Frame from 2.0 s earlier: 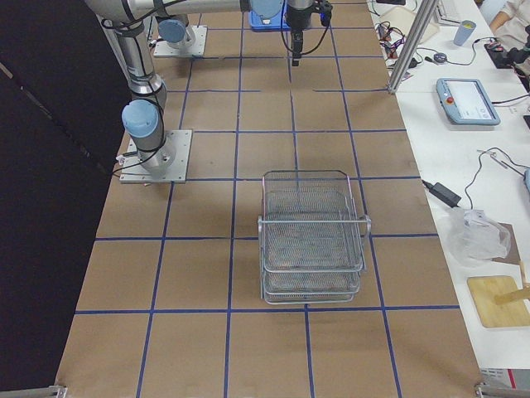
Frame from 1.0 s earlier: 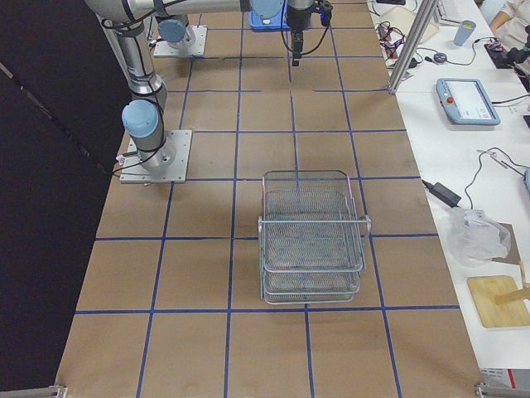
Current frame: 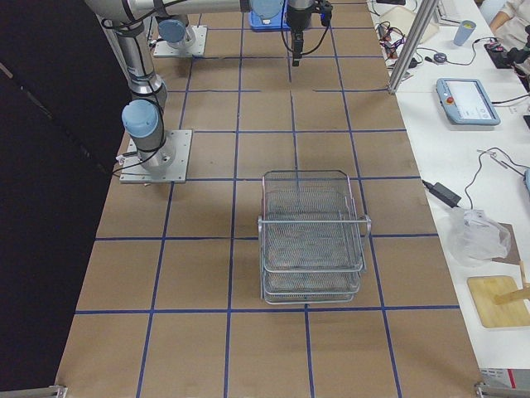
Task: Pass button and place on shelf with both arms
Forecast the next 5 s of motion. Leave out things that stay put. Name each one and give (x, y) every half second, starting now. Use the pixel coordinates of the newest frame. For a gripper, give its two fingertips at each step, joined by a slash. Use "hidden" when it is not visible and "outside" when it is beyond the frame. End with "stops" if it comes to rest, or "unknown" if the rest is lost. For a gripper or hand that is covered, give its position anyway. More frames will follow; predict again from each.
robot's left gripper: outside outside outside outside outside (284, 4)/(299, 2) (282, 11)/(298, 9) (281, 14)/(296, 13) (281, 16)/(296, 15) (283, 18)/(294, 17) (287, 14)/(293, 14)

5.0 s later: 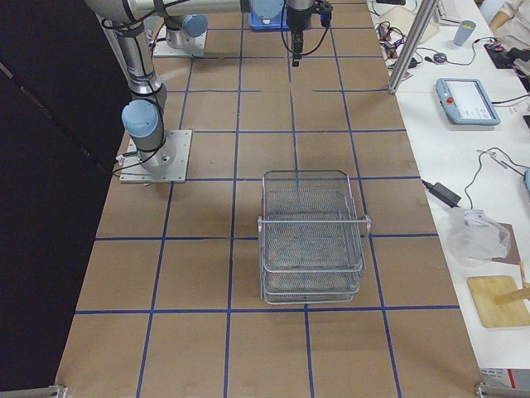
robot's left gripper: (287, 14)/(294, 13) (299, 4)/(306, 3) (302, 12)/(310, 12) (294, 20)/(304, 20) (292, 25)/(302, 25) (290, 29)/(300, 28) (287, 29)/(297, 29) (284, 29)/(294, 29) (283, 27)/(293, 27) stops
robot's right gripper: (295, 50)/(296, 66) (297, 50)/(299, 65) (295, 45)/(302, 61) (288, 40)/(306, 52) (279, 41)/(303, 46) (273, 39)/(298, 40) (276, 34)/(301, 34) (276, 28)/(301, 30) (275, 30)/(299, 32) (274, 29)/(298, 31) (278, 29)/(293, 29)

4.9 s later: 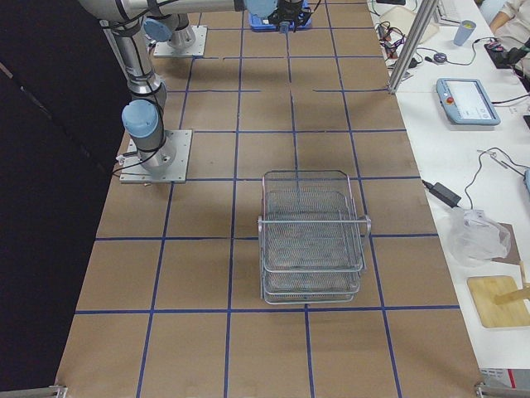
red and blue push button: (284, 25) (286, 23) (288, 26) (291, 30) (293, 33) (315, 91) (324, 150) (315, 184) (309, 194) stops
robot's left gripper: (281, 25)/(292, 25) (281, 25)/(291, 25) (281, 25)/(292, 25) (276, 20)/(297, 18) (291, 7)/(313, 2) outside outside outside outside stops
robot's right gripper: (277, 29)/(294, 30) (279, 28)/(290, 27) (279, 27)/(290, 27) (279, 28)/(290, 27) (288, 39)/(299, 37) (312, 80)/(324, 80) (320, 151)/(332, 150) (310, 191)/(323, 191) (302, 195)/(319, 194) (299, 164)/(328, 163) (295, 81)/(321, 85)

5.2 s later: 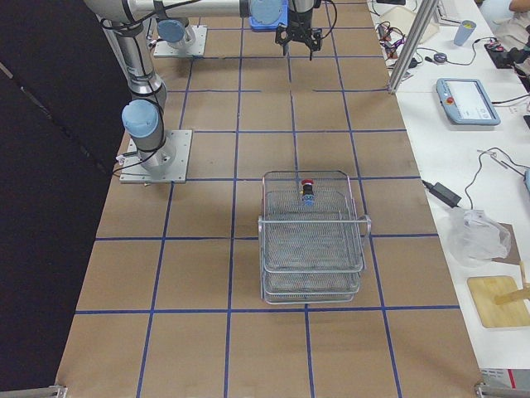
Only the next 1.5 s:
robot's right gripper: (289, 61)/(313, 66) (284, 40)/(303, 50) (287, 48)/(297, 64) (288, 49)/(294, 66)

